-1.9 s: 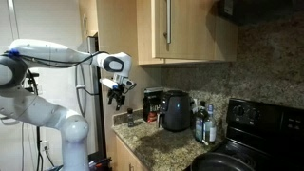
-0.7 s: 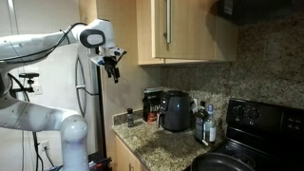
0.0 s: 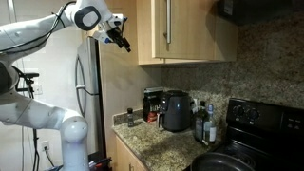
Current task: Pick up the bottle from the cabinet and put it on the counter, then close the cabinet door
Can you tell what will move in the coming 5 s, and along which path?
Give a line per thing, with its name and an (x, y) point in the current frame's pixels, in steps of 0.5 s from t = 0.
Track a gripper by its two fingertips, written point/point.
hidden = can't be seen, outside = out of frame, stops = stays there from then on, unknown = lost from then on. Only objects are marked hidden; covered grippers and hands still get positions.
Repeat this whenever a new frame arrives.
gripper: (130, 51)/(122, 47) (137, 45)/(130, 41) (153, 28)/(146, 25) (162, 28)/(155, 26) (170, 26)/(163, 25) (172, 35)/(166, 32) (176, 32)/(169, 29) (180, 32)/(173, 32) (181, 32)/(174, 32) (180, 36)/(173, 35) (181, 35)/(174, 34)

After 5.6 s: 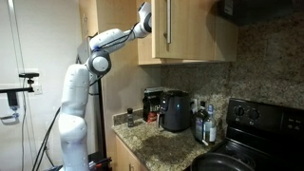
gripper: (184, 34)/(177, 34) (184, 34)/(177, 34) (184, 33)/(178, 33) (187, 32)/(181, 33) (184, 25)/(178, 26) (182, 20)/(173, 19) (187, 25)/(177, 26) (185, 26)/(175, 27) (180, 26)/(169, 27) (181, 27)/(171, 28) (182, 27)/(173, 28)

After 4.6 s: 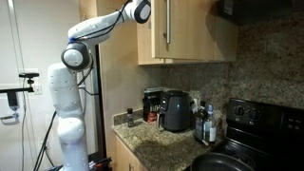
gripper: (181, 27)/(172, 28) (183, 27)/(173, 28) (186, 27)/(177, 29) (186, 30)/(178, 31) (186, 29)/(178, 31) (188, 31)/(180, 32) (189, 32)/(183, 33) (190, 32)/(185, 33) (186, 23)/(181, 25) (176, 26)/(171, 27) (166, 44)/(160, 44)

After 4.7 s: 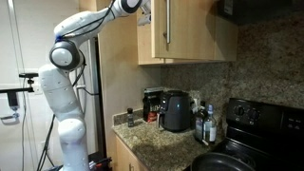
white bottle with blue label: hidden (154, 67) (157, 80) (159, 94) (164, 105) (170, 113) (176, 121) (181, 127) (187, 133) (192, 139) (193, 138)
gripper: (171, 34)/(165, 35) (164, 55)/(157, 55) (166, 85)/(160, 82) (167, 85)/(161, 82) (176, 100)/(170, 97) (180, 108)/(175, 104) (183, 114)/(178, 110) (191, 121)/(186, 117) (192, 125)/(187, 121) (197, 129)/(192, 126) (196, 127)/(190, 123)

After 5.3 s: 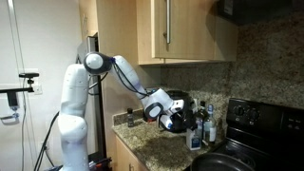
gripper: (193, 129)/(187, 124) (191, 147)/(183, 141) (191, 157)/(186, 150) (190, 149)/(184, 142) (192, 141)/(183, 135) (194, 115)/(184, 115) (184, 84)/(175, 91) (162, 57)/(156, 65) (147, 35)/(144, 42) (105, 11)/(112, 16) (114, 12)/(119, 15)

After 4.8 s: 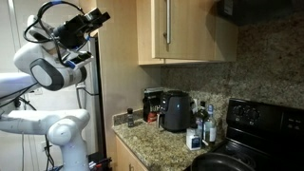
wooden cabinet door: (183, 29) (183, 29) (183, 29) (183, 29) (182, 29) (179, 29) (177, 30) (179, 30) (182, 30) (183, 30) (185, 31)
gripper: (99, 9)/(108, 13) (137, 4)/(135, 3) (143, 4)/(140, 1) (160, 10)/outside (171, 18)/(165, 5) (164, 19)/(158, 7) (154, 38)/(147, 29) (158, 48)/(152, 40) (161, 58)/(154, 54) (160, 57)/(153, 54) (163, 51)/(156, 48)

